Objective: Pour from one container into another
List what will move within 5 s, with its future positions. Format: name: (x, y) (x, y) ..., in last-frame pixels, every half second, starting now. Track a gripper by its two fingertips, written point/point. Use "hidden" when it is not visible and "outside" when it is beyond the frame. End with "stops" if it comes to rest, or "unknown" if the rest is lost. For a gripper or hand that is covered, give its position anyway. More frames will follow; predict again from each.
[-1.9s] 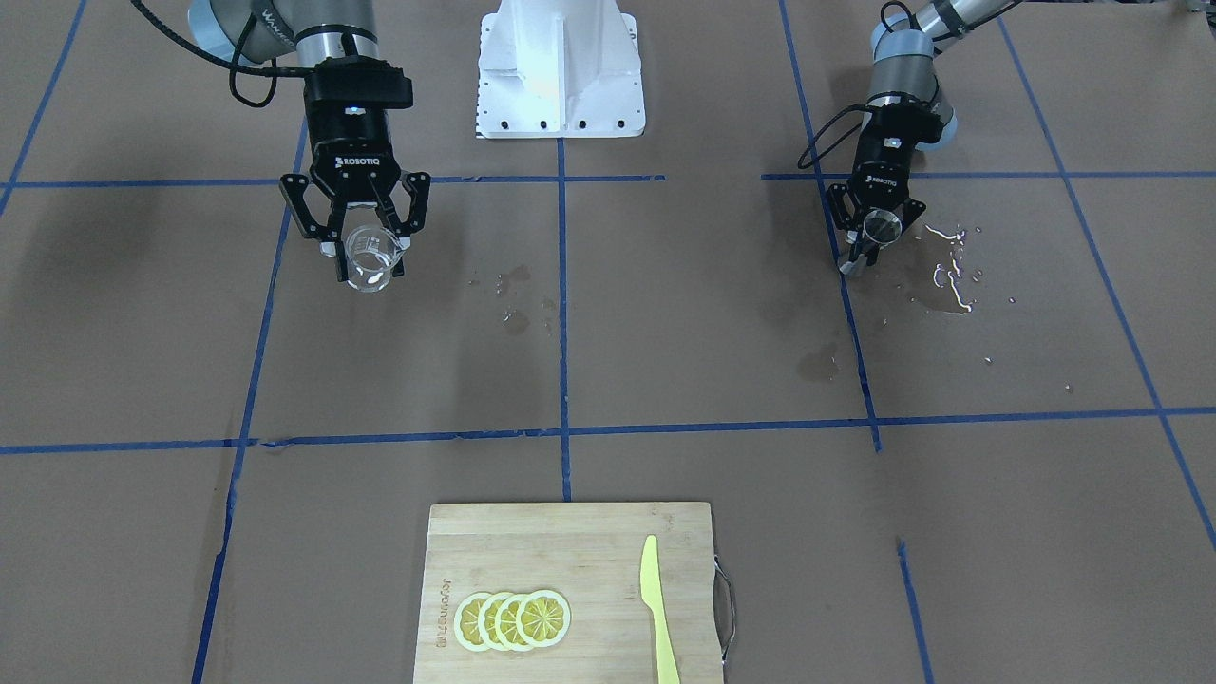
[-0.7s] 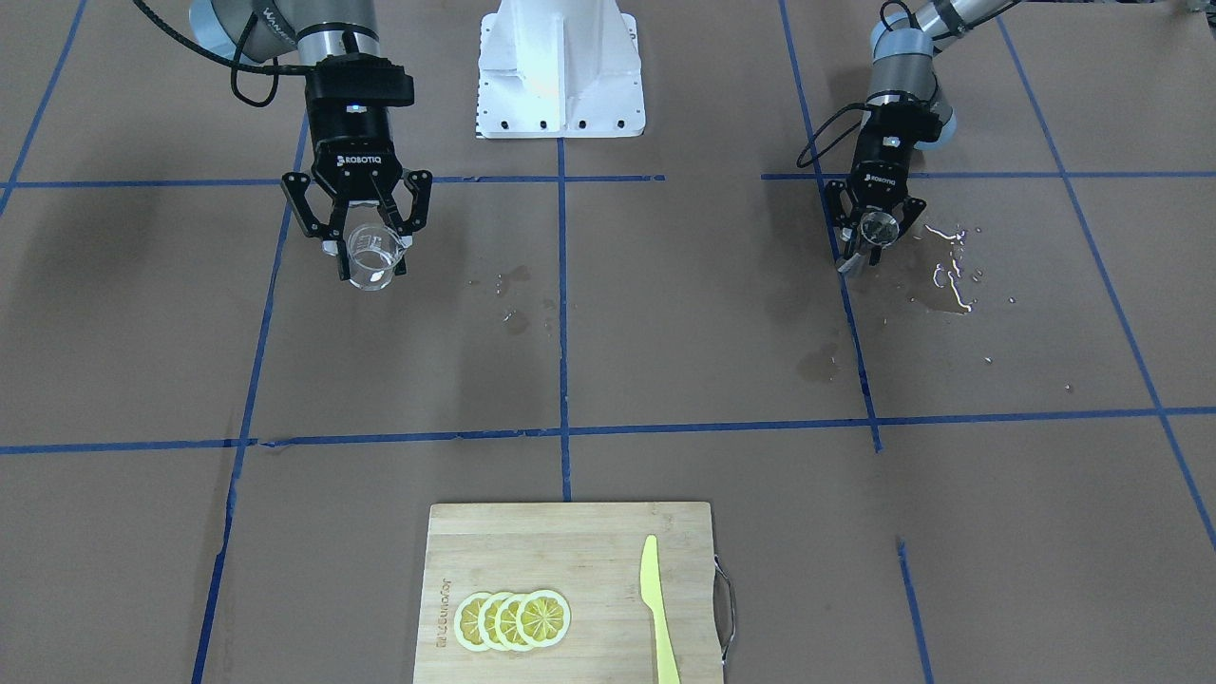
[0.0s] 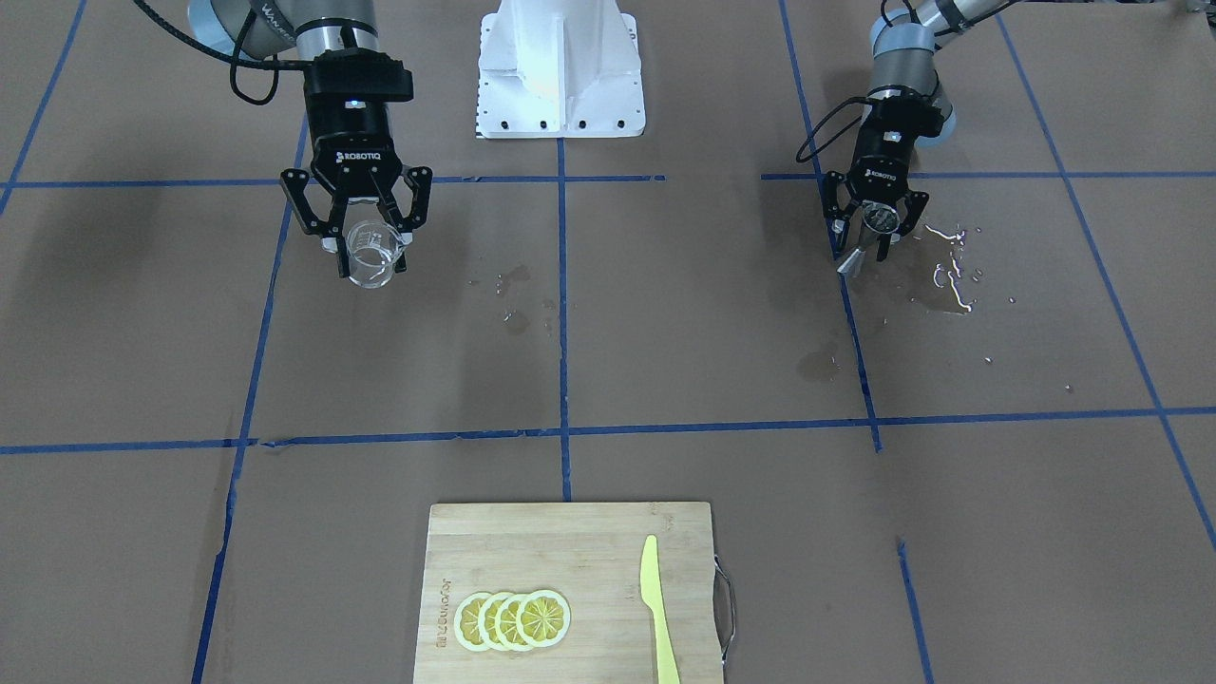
clear glass measuring cup: (372, 255) (371, 253) (370, 253) (369, 253) (369, 253) (338, 261) (307, 270) (275, 280) (228, 300) stops
robot's left gripper: (876, 260)/(844, 253) (885, 256)/(839, 246) (901, 251)/(837, 236) (910, 242)/(845, 226) (921, 227)/(855, 208) (952, 238)/(883, 216) (1056, 294)/(979, 272) (1174, 342)/(1088, 321) outside/(1142, 363) (1207, 363)/(1127, 344) (1203, 354)/(1123, 335)
robot's right gripper: (398, 283)/(346, 288) (398, 281)/(346, 286) (397, 281)/(346, 286) (397, 281)/(345, 286) (395, 282)/(344, 287) (394, 285)/(343, 290) (366, 295)/(316, 299) (300, 313)/(251, 317) (247, 329)/(201, 333) stops

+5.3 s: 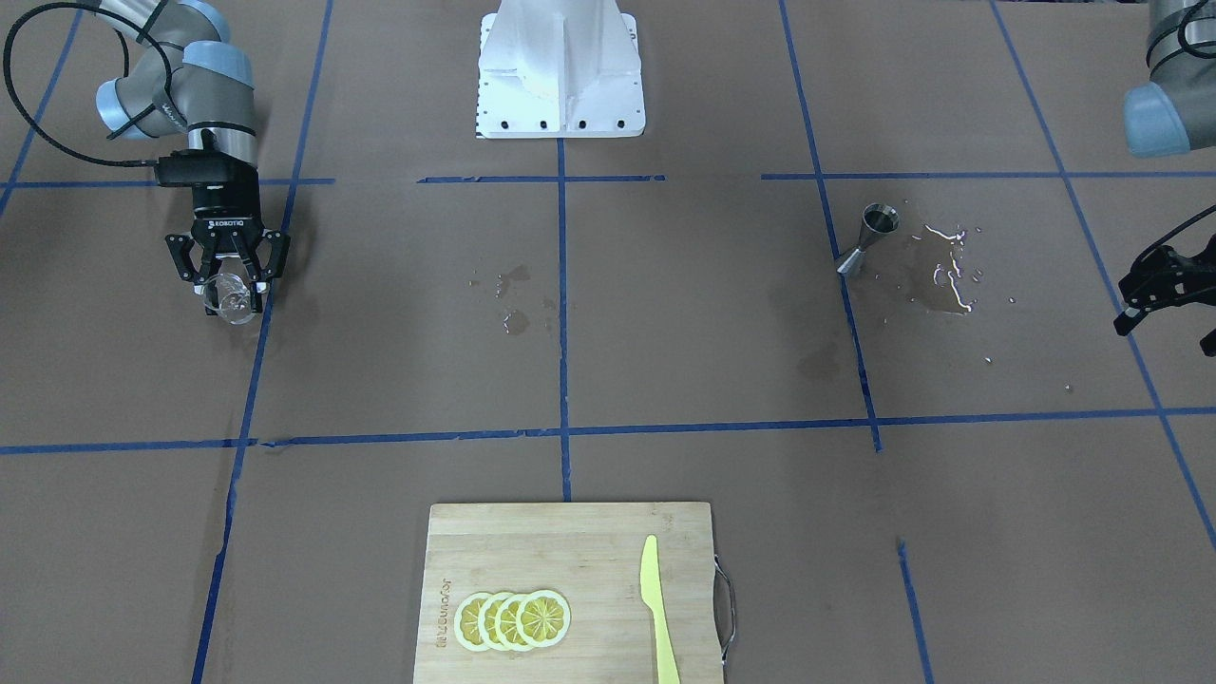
clear glass measuring cup: (234, 293) (242, 286) (242, 286) (240, 283) (238, 277) (237, 272) stops
robot's right gripper: (257, 325)/(217, 327) (266, 316)/(227, 319) (266, 316)/(228, 318) (270, 313)/(232, 316) (271, 309)/(233, 312) (266, 294)/(218, 301) (279, 284)/(213, 293) (289, 273)/(223, 285) (271, 240)/(206, 256) (246, 213)/(182, 232) (179, 226)/(114, 245)

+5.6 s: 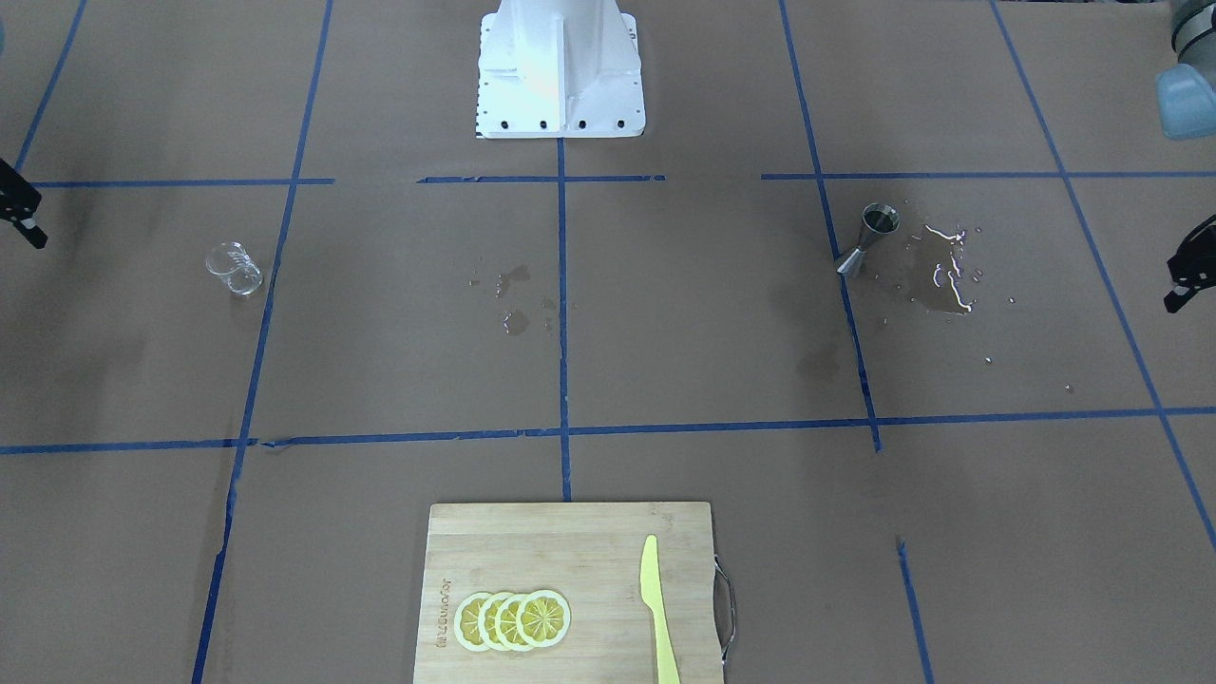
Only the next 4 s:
robot's left gripper: outside/(1169, 308) outside outside outside outside outside outside/(1214, 256) outside/(1208, 255) outside/(1199, 255)
robot's right gripper: (44, 253)/outside outside outside outside outside outside outside stops

